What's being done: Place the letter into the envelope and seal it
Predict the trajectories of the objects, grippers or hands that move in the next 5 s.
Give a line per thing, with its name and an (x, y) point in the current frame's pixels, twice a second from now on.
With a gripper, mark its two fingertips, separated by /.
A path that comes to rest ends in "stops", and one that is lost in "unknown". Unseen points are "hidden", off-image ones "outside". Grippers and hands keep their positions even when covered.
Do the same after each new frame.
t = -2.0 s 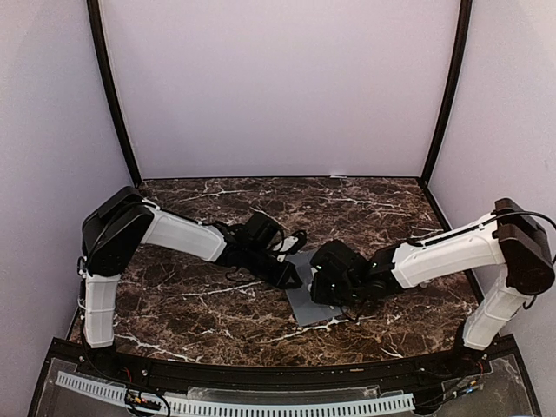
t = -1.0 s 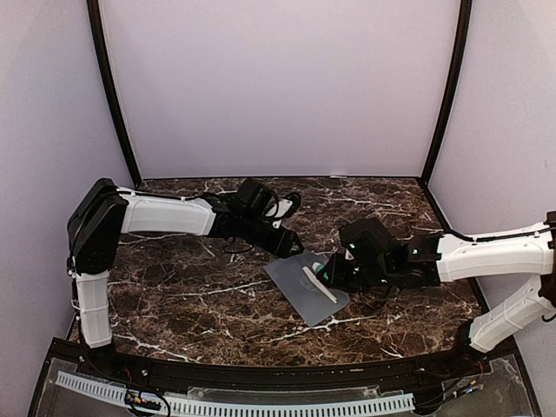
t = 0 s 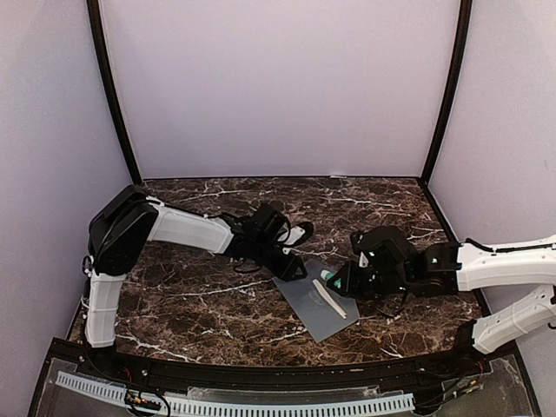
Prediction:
gray envelope: (318, 298) (324, 311) stops
folded white letter: (322, 301) (329, 312) stops
green and white glue stick: (334, 281) (339, 303) (341, 314) (339, 314) (332, 312) (325, 309) (333, 313) (343, 317) (340, 315) (328, 305) (331, 298)
robot's left gripper: (296, 271)/(305, 277) (293, 280)/(303, 287) (300, 292)/(304, 295) (298, 298)/(301, 301) stops
robot's right gripper: (330, 283)/(336, 285) (334, 306)/(340, 307) (339, 323)/(346, 323) (338, 321)/(345, 321) (333, 320)/(340, 320) (320, 312)/(327, 312) (328, 314)/(335, 314) (344, 324)/(352, 324) (336, 319)/(343, 319) (323, 309)/(330, 309) (322, 303)/(329, 303)

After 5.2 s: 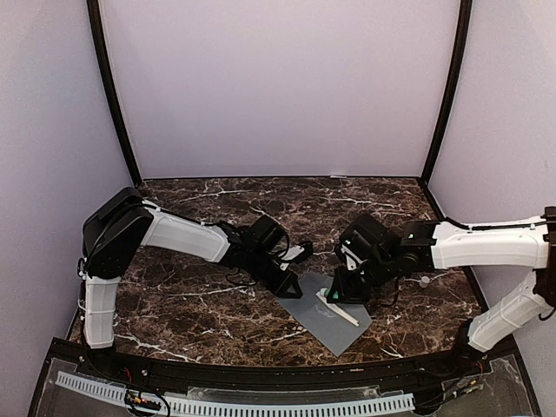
green and white glue stick: (334, 295) (339, 307) (341, 315) (333, 311) (327, 306) (336, 310) (342, 313) (336, 311) (326, 303) (325, 292) (323, 265)
robot's left gripper: (299, 296)/(300, 296) (299, 296)/(300, 296) (299, 296)/(300, 296) (299, 296)/(300, 296) (299, 296)/(300, 296) (299, 296)/(300, 296) (299, 296)/(300, 296) (299, 296)/(300, 296) (299, 296)/(300, 296) (296, 288)/(298, 290) (258, 214)/(275, 213)
robot's right gripper: (329, 300)/(336, 301) (338, 317)/(346, 317) (337, 321)/(344, 321) (329, 317)/(336, 317) (316, 304)/(323, 305) (323, 302)/(331, 303) (337, 319)/(344, 319) (332, 317)/(340, 317) (319, 308)/(326, 308) (318, 298)/(325, 299) (320, 268)/(326, 270)

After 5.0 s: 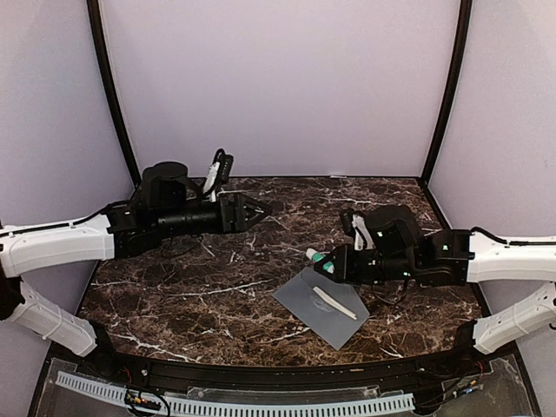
green and white glue stick: (322, 262) (304, 240) (300, 244) (296, 247) (294, 247) stops
robot's left gripper: (255, 214)/(272, 211) (270, 239)/(278, 223) (291, 248)/(301, 231) (298, 236)/(303, 225) (301, 233)/(302, 227) (298, 232)/(300, 227) (299, 234)/(301, 229) (301, 238)/(303, 232) (306, 245)/(311, 234) (309, 245)/(313, 236) (311, 244)/(314, 239)
robot's right gripper: (317, 267)/(323, 268) (295, 241)/(301, 242) (289, 246)/(295, 246) (285, 251)/(292, 251) (284, 251)/(291, 250) (293, 264)/(301, 263) (296, 264)/(302, 264) (293, 266)/(298, 266) (290, 266)/(295, 266) stops

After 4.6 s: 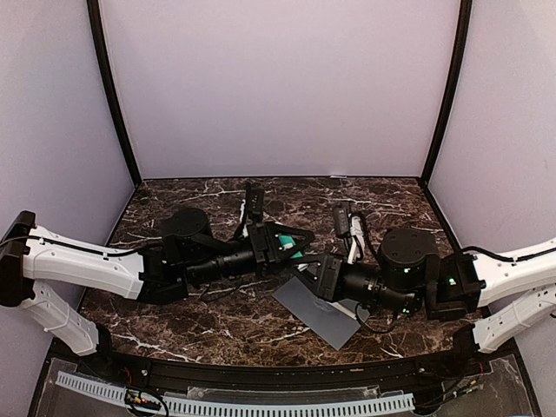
green and white glue stick: (292, 249) (292, 248) (286, 254) (274, 275) (282, 296) (284, 299) (285, 300) (287, 299) (291, 294) (307, 283) (314, 285)
robot's left gripper: (309, 245)/(313, 237) (311, 244)/(314, 239) (303, 242)/(306, 237) (287, 275)/(292, 271) (291, 301)/(297, 299) (293, 303)/(299, 300) (294, 305)/(300, 302) (295, 305)/(300, 302) (295, 305)/(300, 301) (318, 281)/(323, 278) (322, 292)/(328, 290)
robot's right gripper: (290, 262)/(295, 262) (291, 262)/(296, 262) (300, 267)/(319, 267) (339, 258)/(356, 262) (352, 272)/(367, 278) (346, 279)/(361, 285) (338, 285)/(350, 289) (331, 297)/(340, 299) (325, 309)/(334, 311) (328, 310)/(333, 312) (333, 306)/(337, 307)

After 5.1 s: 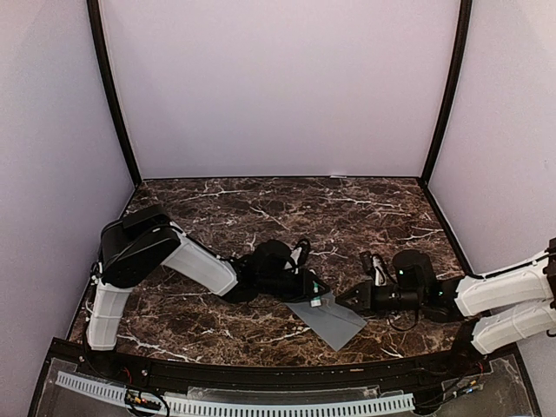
green and white glue stick: (314, 288) (314, 288) (314, 289) (312, 288) (307, 281) stops
robot's left gripper: (322, 292)/(328, 290) (323, 293)/(328, 291) (323, 294)/(328, 292) (321, 293)/(327, 291) (313, 284)/(319, 282) stops
robot's right gripper: (337, 301)/(339, 301) (344, 311)/(344, 311) (328, 305)/(328, 305) (325, 304)/(325, 304) (334, 309)/(334, 309) (320, 300)/(321, 300) (316, 307)/(316, 307) (321, 315)/(321, 315) (332, 324)/(332, 324) (339, 310)/(339, 310) (339, 314)/(339, 314)

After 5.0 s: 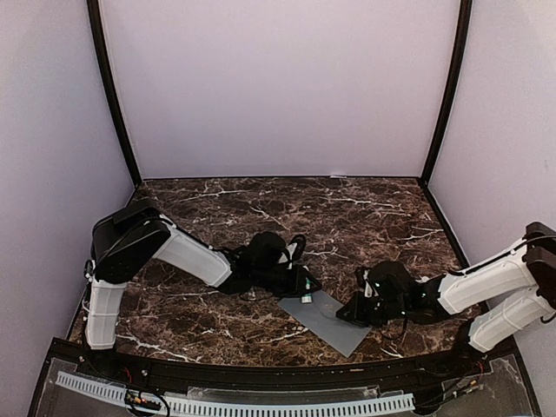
gray envelope: (325, 319) (321, 317) (318, 317) (317, 317) (314, 317) (309, 316) (310, 319) (315, 326) stops
green and white glue stick: (307, 284) (306, 283) (306, 282) (306, 282) (306, 282) (306, 282) (306, 282) (305, 283) (303, 296) (301, 310) (300, 316)
robot's left gripper: (313, 288)/(319, 287) (313, 288)/(319, 286) (313, 288)/(319, 286) (313, 288)/(318, 287) (312, 288)/(318, 286) (312, 288)/(318, 286) (312, 287)/(318, 286) (312, 288)/(318, 288) (314, 304)/(320, 304) (309, 314)/(316, 314) (308, 319)/(314, 319)
robot's right gripper: (338, 314)/(339, 314) (328, 312)/(328, 312) (319, 311)/(319, 311) (324, 318)/(325, 318) (319, 316)/(319, 316) (311, 312)/(311, 312) (312, 315)/(312, 315) (321, 326)/(321, 326) (321, 326)/(321, 326) (319, 325)/(319, 325) (317, 324)/(317, 324)

